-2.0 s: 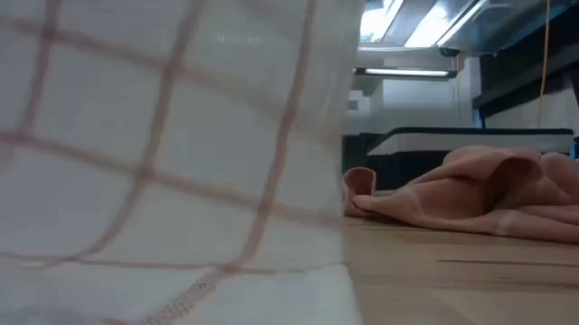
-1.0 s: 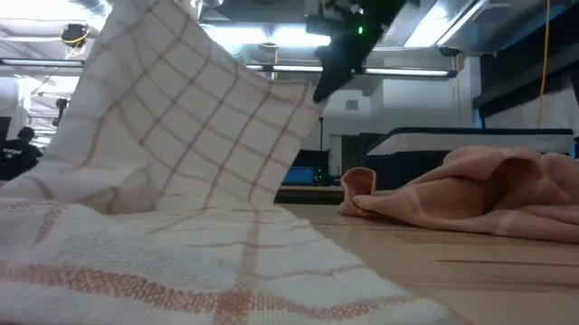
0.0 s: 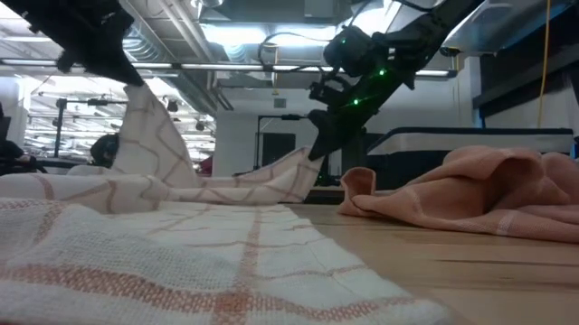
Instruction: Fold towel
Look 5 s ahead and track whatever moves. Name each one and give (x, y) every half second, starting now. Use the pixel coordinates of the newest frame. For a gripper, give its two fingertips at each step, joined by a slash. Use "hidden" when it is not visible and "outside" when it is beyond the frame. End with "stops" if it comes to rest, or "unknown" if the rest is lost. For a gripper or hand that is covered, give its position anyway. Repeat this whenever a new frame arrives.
white checkered towel: (179, 240) (179, 242) (181, 251) (181, 251) (186, 251) (211, 247) (235, 242) (232, 242) stops
robot's left gripper: (145, 85)/(145, 85) (133, 100)/(134, 100) (143, 94)/(154, 86) (80, 138)/(85, 125) outside outside outside outside outside (62, 125)/(57, 118) outside
robot's right gripper: (309, 152)/(309, 152) (307, 152)/(309, 152) (315, 129)/(325, 129) (281, 97)/(278, 112) (262, 176)/(258, 181) (359, 232)/(346, 227) (353, 176)/(346, 181) (317, 146)/(316, 152) (327, 206)/(323, 203) stops

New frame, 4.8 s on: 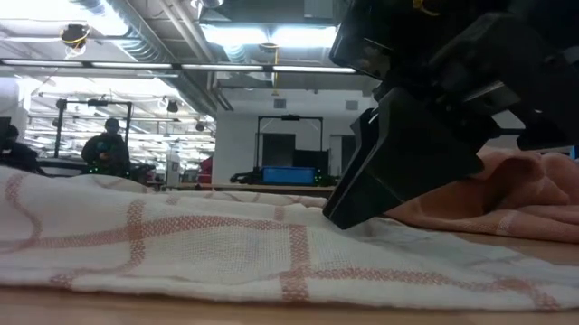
white checkered towel: (229, 242) (229, 242) (226, 236) (225, 235) (225, 234) (233, 234) (254, 237) (275, 241) stops
robot's left gripper: outside outside (33, 185)/(39, 189) (132, 164)/(141, 167) (76, 100)/(72, 88) outside (99, 167)/(103, 170) (158, 184)/(167, 190) (197, 192)/(207, 196) (135, 88)/(125, 75) (98, 183)/(82, 190)
robot's right gripper: (327, 206)/(322, 203) (327, 204)/(322, 202) (329, 227)/(324, 221) (328, 231)/(322, 225) (330, 234)/(324, 227) (328, 233)/(321, 227) (328, 232)/(321, 226) (327, 232)/(321, 226) (327, 231)/(320, 226) (327, 231)/(320, 226) (321, 227)/(316, 223)

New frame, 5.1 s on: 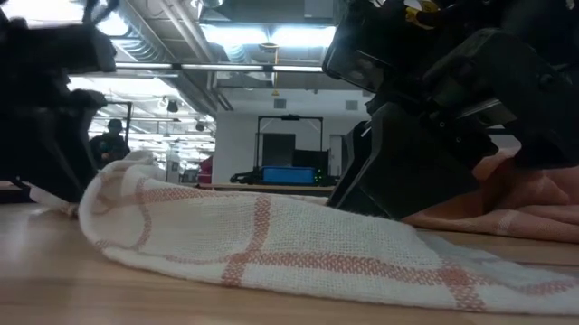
white checkered towel: (278, 240) (272, 237) (242, 234) (232, 246) (246, 258) (252, 258) (254, 258) (256, 258) (260, 259) stops
robot's left gripper: (101, 190)/(87, 199) (102, 185)/(99, 187) (1, 136)/(1, 136) outside outside outside outside (71, 95)/(73, 84) (145, 119)/(151, 120) (130, 155)/(134, 155) (111, 184)/(112, 182)
robot's right gripper: (321, 227)/(316, 222) (322, 228)/(317, 223) (326, 231)/(319, 224) (326, 231)/(320, 224) (340, 184)/(329, 187) (327, 160)/(315, 168) (272, 189)/(277, 188) (308, 232)/(312, 230) (287, 128)/(293, 130) (310, 194)/(315, 194) (319, 192)/(323, 188)

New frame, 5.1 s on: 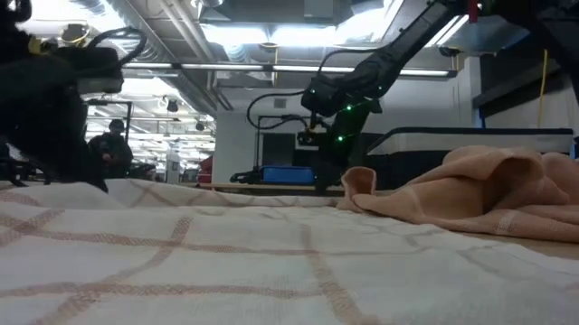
white checkered towel: (262, 259) (262, 259) (262, 259) (265, 259) (267, 259) (270, 259) (269, 260) (268, 259) (268, 259) (282, 257) (282, 258)
robot's left gripper: (103, 193)/(104, 191) (188, 112)/(191, 108) (247, 142)/(251, 141) (251, 197)/(255, 196) (220, 198)/(227, 198) (235, 175)/(239, 172) (212, 198)/(218, 200) (218, 126)/(221, 124) (51, 155)/(41, 147) outside outside
robot's right gripper: (315, 185)/(319, 181) (314, 168)/(317, 171) (318, 203)/(323, 203) (303, 209)/(310, 210) (329, 225)/(334, 223) (328, 224)/(333, 222) (324, 222)/(330, 220) (319, 218)/(325, 216) (306, 211)/(312, 209) (225, 149)/(234, 149) (289, 201)/(294, 195)

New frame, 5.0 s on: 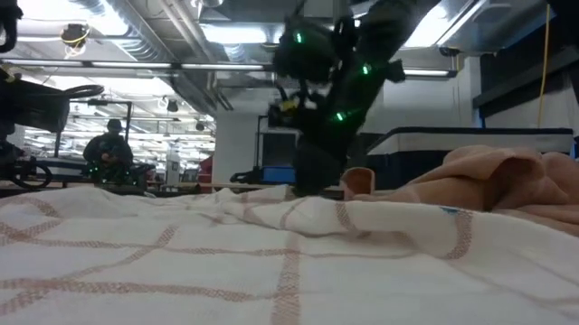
robot's right gripper: (289, 201)/(294, 195) (328, 182)/(330, 174) (232, 194)/(239, 191) (214, 160)/(223, 161) (236, 108)/(244, 115) (238, 109)/(246, 110) (241, 102)/(248, 105) outside/(333, 24) outside/(456, 45) outside/(463, 42) outside

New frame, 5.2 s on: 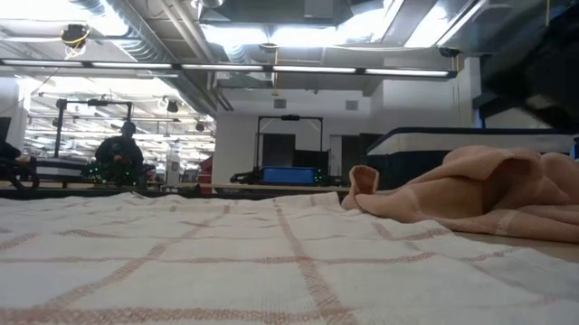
white checkered towel: (273, 261) (271, 262) (271, 262) (271, 262) (271, 262) (271, 262) (270, 247) (266, 209) (262, 172) (274, 147) (285, 122)

